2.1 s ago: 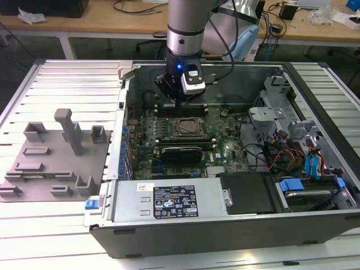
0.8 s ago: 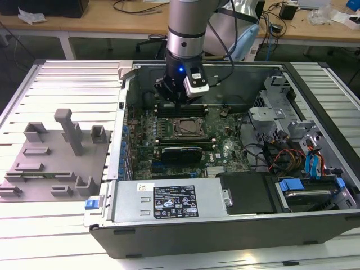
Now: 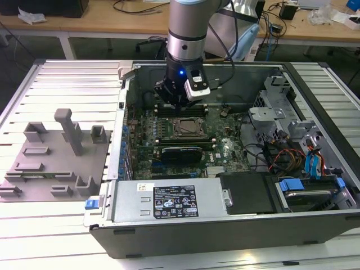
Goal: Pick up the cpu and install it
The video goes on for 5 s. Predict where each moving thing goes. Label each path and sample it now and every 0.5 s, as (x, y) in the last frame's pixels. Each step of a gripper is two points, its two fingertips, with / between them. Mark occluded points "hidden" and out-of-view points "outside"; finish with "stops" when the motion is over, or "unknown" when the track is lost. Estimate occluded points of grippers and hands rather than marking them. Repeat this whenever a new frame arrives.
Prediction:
gripper: (178, 116)/(177, 116) (180, 116)/(180, 116) (188, 119)/(188, 119) (189, 123)/(189, 123) stops

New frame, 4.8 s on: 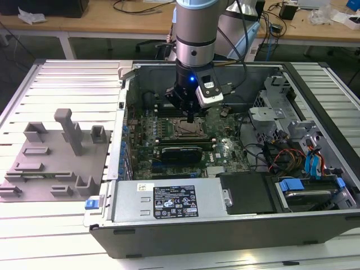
gripper: (190, 122)/(190, 122) (190, 123)/(190, 123) (191, 125)/(190, 125) (191, 128)/(191, 128) (192, 132)/(191, 132) (192, 132)/(191, 132) (191, 132)/(191, 132) stops

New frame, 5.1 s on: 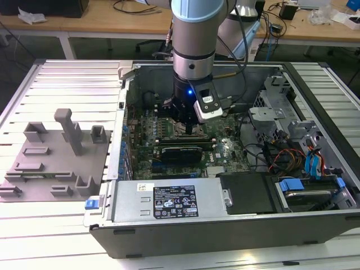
gripper: (189, 133)/(189, 133) (186, 134)/(186, 134) (185, 135)/(184, 135) (185, 135)/(184, 135) (184, 135)/(184, 135) (182, 135)/(182, 135) (180, 135)/(180, 135) stops

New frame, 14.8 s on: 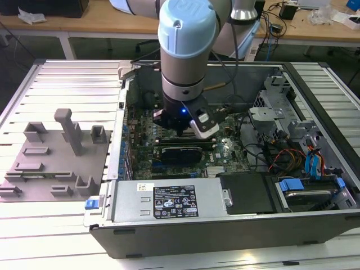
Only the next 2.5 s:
gripper: (180, 134)/(180, 134) (184, 134)/(184, 134) (185, 132)/(185, 132) (188, 129)/(188, 129) (189, 126)/(189, 126) (190, 125)/(189, 125)

